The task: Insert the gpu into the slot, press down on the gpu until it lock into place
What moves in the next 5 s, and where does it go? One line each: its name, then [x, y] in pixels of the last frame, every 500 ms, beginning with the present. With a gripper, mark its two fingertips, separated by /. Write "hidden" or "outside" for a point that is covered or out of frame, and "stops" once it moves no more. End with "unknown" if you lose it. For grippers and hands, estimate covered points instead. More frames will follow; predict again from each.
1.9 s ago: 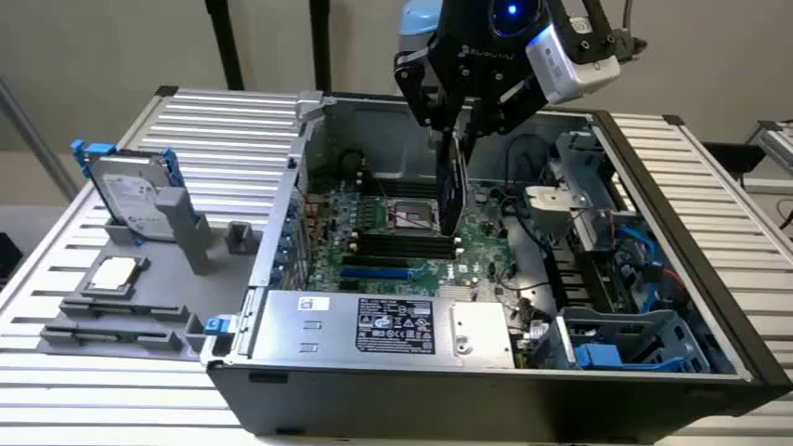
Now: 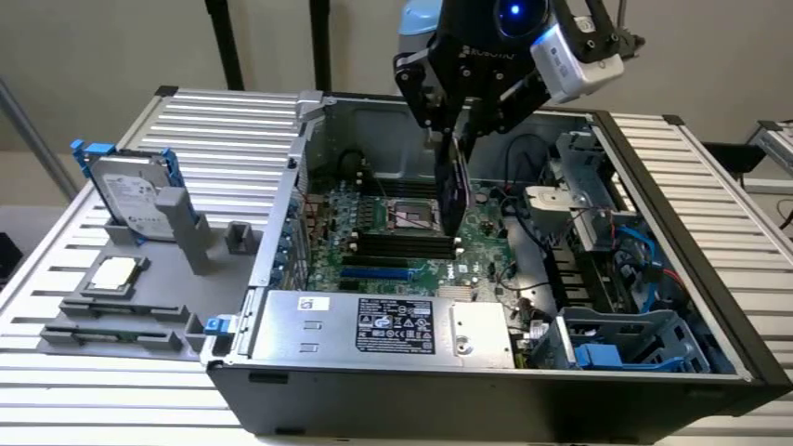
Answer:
gripper: [465, 145]/[450, 147] [464, 146]/[450, 148] [463, 146]/[449, 150] [462, 147]/[449, 151] [461, 147]/[449, 153] [460, 148]/[449, 155] [459, 149]/[449, 156] [458, 150]/[449, 158] [458, 151]/[450, 160] stops

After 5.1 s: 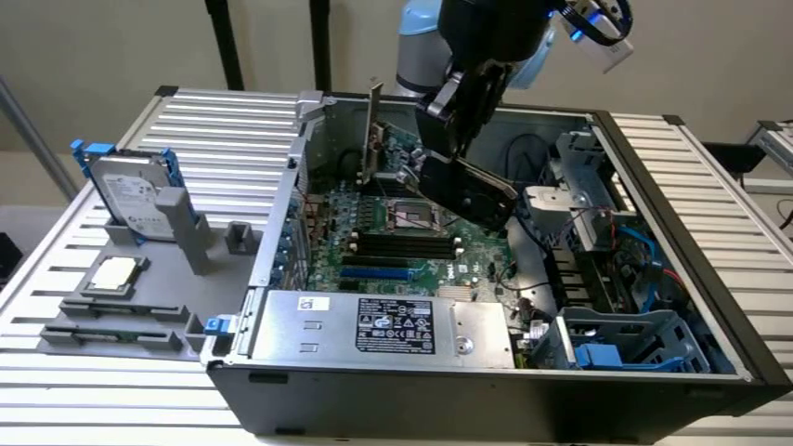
graphics card with black cooler: [439, 175] [438, 176] [436, 178] [433, 180] [429, 181] [426, 183] [417, 188] [407, 194] [398, 200] [388, 206] [385, 212]
gripper: [457, 154]/[453, 164] [458, 156]/[455, 166] [458, 157]/[457, 169] [456, 159]/[456, 171] [453, 160]/[455, 171] [442, 161]/[443, 173] [434, 167]/[436, 179] [428, 173]/[431, 185] [416, 180]/[419, 192] [400, 187]/[402, 199] [397, 193]/[400, 205]

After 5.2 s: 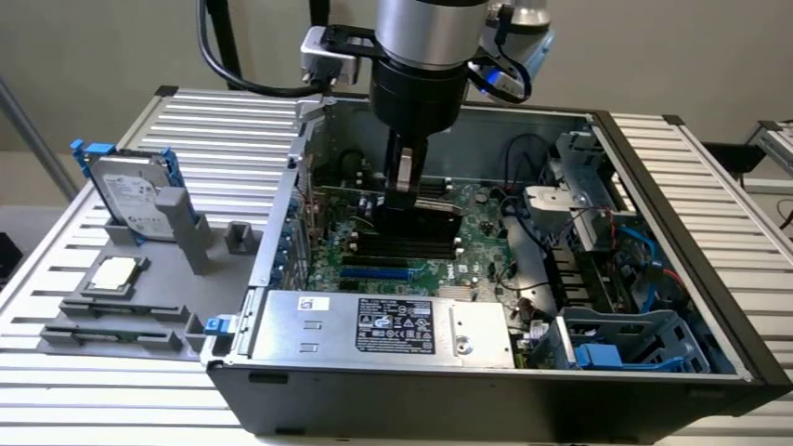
graphics card with black cooler: [384, 214] [382, 221] [380, 226] [379, 231] [378, 235] [375, 238] stops
gripper: [396, 195]/[399, 207] [394, 201]/[397, 212] [392, 206]/[394, 218] [389, 211]/[391, 223] [386, 216]/[388, 227] [382, 219]/[385, 231] stops

